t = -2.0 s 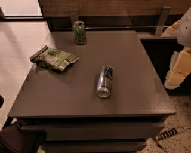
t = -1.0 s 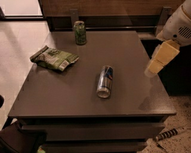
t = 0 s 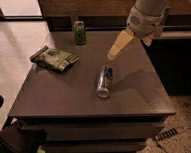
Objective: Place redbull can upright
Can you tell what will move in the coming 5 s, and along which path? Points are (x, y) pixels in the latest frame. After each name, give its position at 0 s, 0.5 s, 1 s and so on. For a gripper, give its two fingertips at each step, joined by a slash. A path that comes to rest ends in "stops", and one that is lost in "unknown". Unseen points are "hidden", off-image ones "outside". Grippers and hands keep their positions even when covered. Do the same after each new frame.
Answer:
silver and blue Red Bull can: (105, 82) (105, 82) (105, 82) (105, 82) (105, 82) (105, 82) (105, 82) (105, 82) (102, 82) (99, 82) (99, 81)
white robot gripper with yellow fingers: (110, 57)/(148, 45) (102, 50)/(145, 44) (95, 51)/(140, 48) (96, 62)/(143, 63) (94, 68)/(143, 73) (90, 72)/(140, 80) (83, 73)/(134, 83) (78, 75)/(127, 84) (83, 81)/(116, 85) (90, 86)/(107, 87) (92, 87)/(106, 87)

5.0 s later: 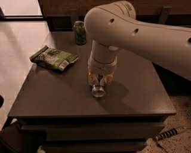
silver and blue Red Bull can: (99, 81) (103, 79) (112, 71) (124, 63) (130, 48) (131, 37) (121, 32) (121, 33) (118, 41) (114, 50) (112, 58)
white robot gripper with yellow fingers: (92, 87)/(106, 87) (94, 83)/(109, 84) (104, 74)/(119, 73) (116, 65)/(127, 62) (121, 50)/(131, 48) (122, 38)/(131, 38) (113, 35)/(121, 34) (112, 36)/(120, 35) (109, 44)/(118, 42) (106, 54)/(115, 50) (104, 63)/(114, 57)

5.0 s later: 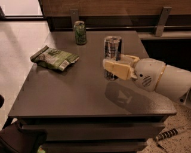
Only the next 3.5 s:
silver and blue Red Bull can: (112, 58) (108, 64) (104, 71) (102, 78) (101, 82) (98, 85) (96, 88) (96, 88)
white robot gripper with yellow fingers: (104, 63)/(114, 57) (100, 70)/(111, 63) (97, 77)/(108, 68) (95, 84)/(106, 75) (94, 89)/(105, 79) (91, 91)/(103, 81) (88, 94)/(101, 83) (88, 94)/(101, 84)

